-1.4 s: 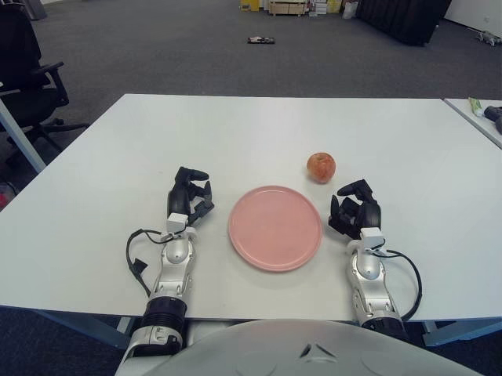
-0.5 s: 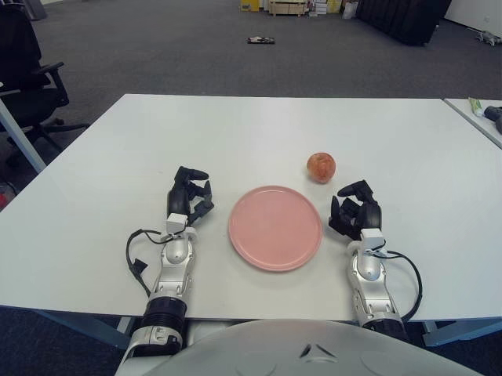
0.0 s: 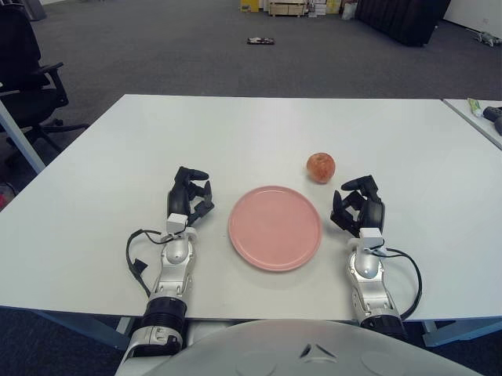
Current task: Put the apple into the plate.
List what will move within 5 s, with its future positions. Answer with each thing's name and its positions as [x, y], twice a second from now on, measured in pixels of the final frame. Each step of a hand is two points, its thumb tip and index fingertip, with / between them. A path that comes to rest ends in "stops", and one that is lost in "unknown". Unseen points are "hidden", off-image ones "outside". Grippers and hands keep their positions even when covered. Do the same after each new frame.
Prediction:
right robot hand: [336, 191]/[342, 187] [329, 193]/[345, 174] [321, 194]/[349, 161] [313, 190]/[345, 147] [305, 177]/[332, 129] [298, 167]/[319, 116] [298, 175]/[316, 127] [300, 181]/[316, 136] [302, 176]/[317, 139] [305, 171]/[318, 147] [309, 173]/[320, 150]

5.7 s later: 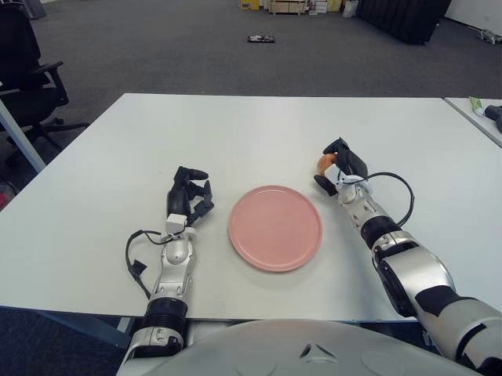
red apple: [333, 168] [327, 160] [322, 153] [308, 162] [287, 189] [277, 211] [275, 220] [274, 222] [275, 225] [271, 226] [266, 227]
right robot hand: [315, 177]/[324, 152] [311, 171]/[319, 143] [306, 166]/[315, 134] [296, 180]/[296, 142] [283, 214]/[267, 174] [278, 238]/[253, 200] [276, 247]/[249, 211] [275, 249]/[249, 215] [276, 251]/[251, 217] [271, 253]/[249, 213] [270, 252]/[245, 197]

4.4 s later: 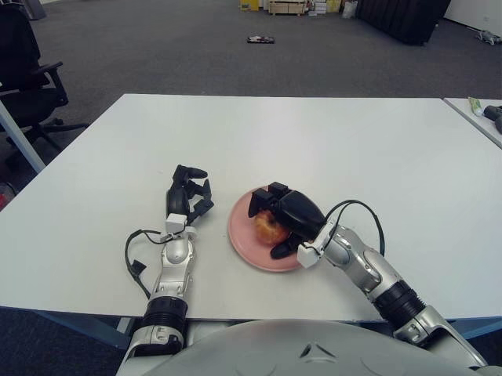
red apple: [272, 226] [267, 227] [263, 229] stops
right robot hand: [271, 254]/[250, 216] [270, 252]/[246, 200] [269, 250]/[242, 184] [273, 242]/[250, 166] [295, 214]/[286, 146] [320, 184]/[316, 148] [339, 182]/[332, 173] [334, 179]/[336, 172] [331, 177]/[335, 172] [329, 177]/[332, 174] [337, 180]/[337, 178]

